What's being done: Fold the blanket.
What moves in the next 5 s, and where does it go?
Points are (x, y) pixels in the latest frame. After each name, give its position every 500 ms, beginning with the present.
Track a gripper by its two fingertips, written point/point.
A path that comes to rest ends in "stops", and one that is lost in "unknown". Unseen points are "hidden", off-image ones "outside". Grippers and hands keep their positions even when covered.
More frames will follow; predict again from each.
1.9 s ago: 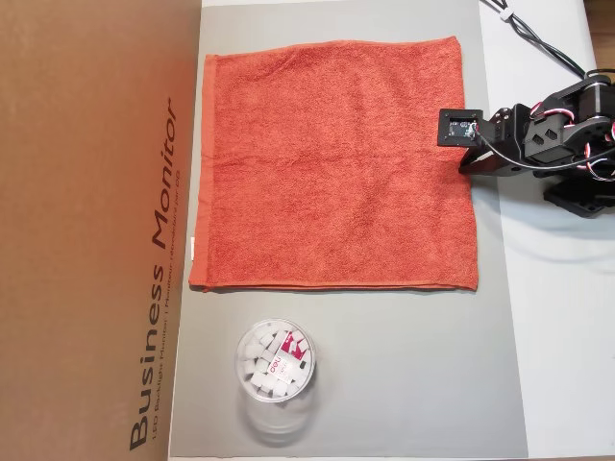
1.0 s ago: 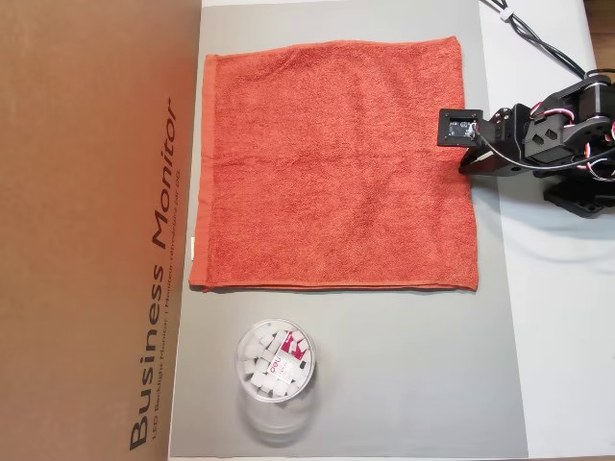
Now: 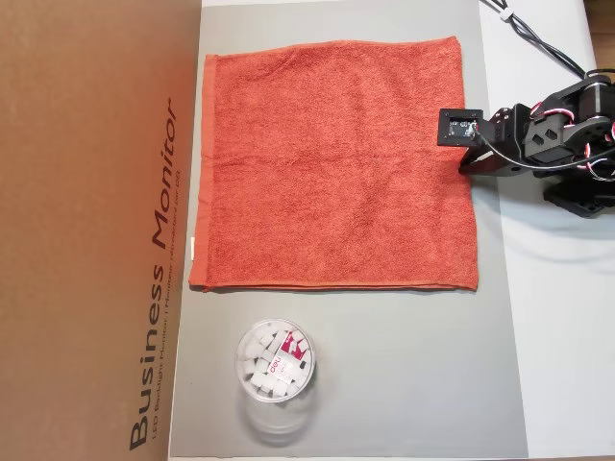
gripper: (460, 168)/(460, 168) (459, 160)/(459, 160) (459, 138)/(459, 138) (455, 152)/(455, 152) (469, 193)/(467, 190) (501, 227)/(478, 212) (524, 237)/(499, 228) (508, 251)/(479, 242) (491, 271)/(463, 264) (487, 270)/(459, 264) (485, 282)/(458, 278)

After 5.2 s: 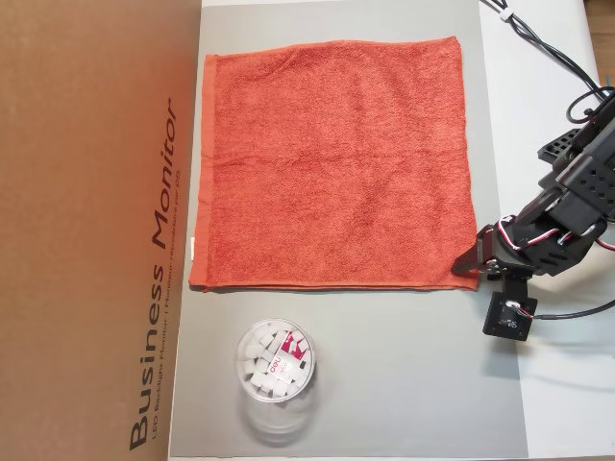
orange-red towel: (335, 166) (335, 166) (336, 166) (336, 166) (337, 165) (337, 163) (333, 160) (327, 156) (317, 151) (309, 145) (303, 138)
gripper: (485, 279)/(457, 275) (474, 275)/(448, 269) (472, 275)/(461, 272) (470, 272)/(469, 272) (470, 266)/(469, 266) (482, 249)/(481, 249) (461, 214)/(460, 213) (439, 182)/(438, 181) (391, 152)/(390, 151) (343, 101)/(343, 100) (298, 54)/(298, 53)

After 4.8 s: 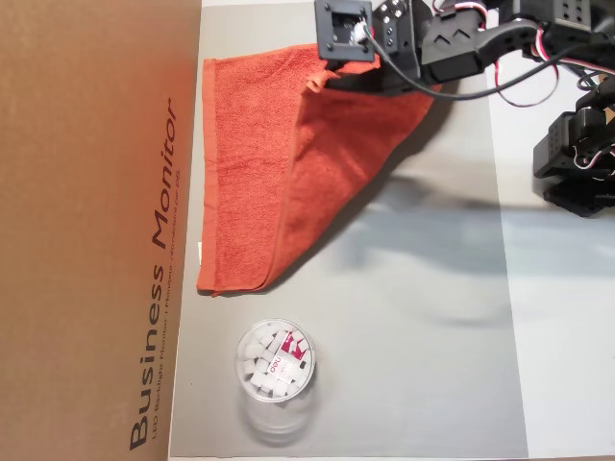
orange-red towel: (305, 141) (300, 133) (299, 124) (297, 122) (294, 120) stops
gripper: (317, 77)/(317, 76) (273, 26)/(273, 25) (258, 10)/(258, 9) outside (234, 7)/(235, 7) (236, 16)/(236, 15) (237, 20)/(237, 19) (237, 16)/outside outside outside outside

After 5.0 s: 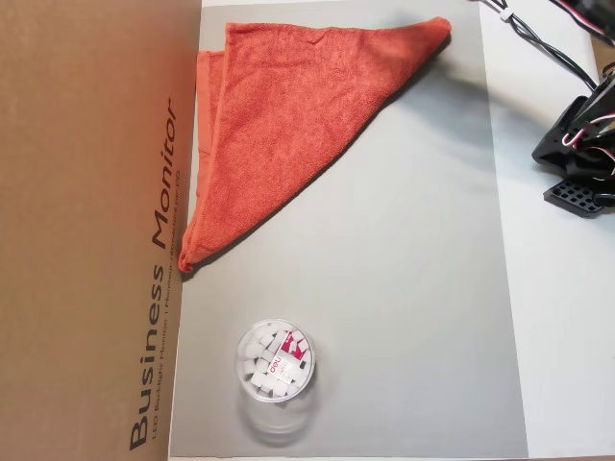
gripper: outside outside outside (436, 11)/(450, 24) (434, 28)/(448, 39) (420, 24)/(434, 31) (420, 54)/(434, 56) (417, 50)/(431, 53) (408, 39)/(422, 42) (411, 37)/(412, 38) (427, 37)/(428, 37)

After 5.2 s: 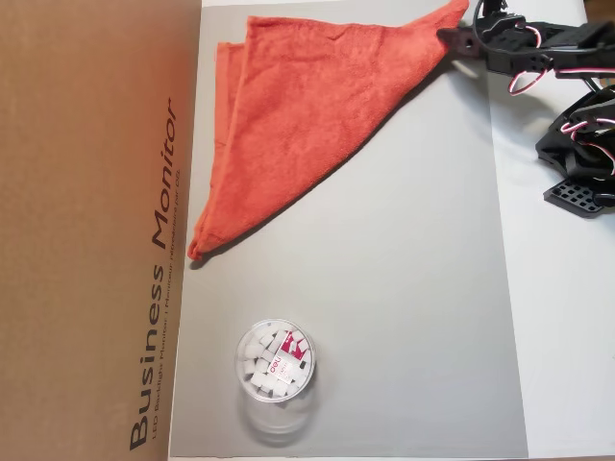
orange-red towel: (310, 109) (329, 98) (339, 84) (330, 86) (321, 90) (314, 100) (310, 109) (306, 118) (303, 128) (303, 138) (300, 149)
gripper: (438, 34)/(439, 33) outside outside outside outside outside (278, 71)/(278, 69) (275, 125)/(274, 123) (278, 158)/(278, 157) (283, 203)/(282, 202) (276, 224)/(274, 222)

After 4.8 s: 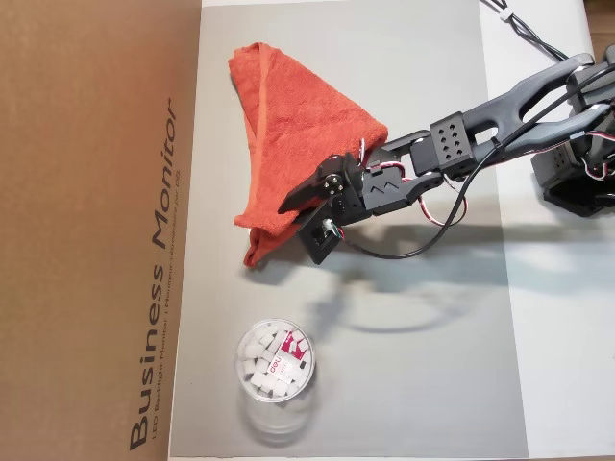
gripper: (276, 218)/(275, 217) (282, 245)/(276, 239) (284, 255)/(279, 249) (283, 233)/(278, 224) (297, 194)/(295, 187) (339, 173)/(339, 173) (371, 167)/(371, 167) (398, 170)/(398, 170) (416, 177)/(416, 177) (419, 180)/(419, 180) (419, 182)/(419, 182)

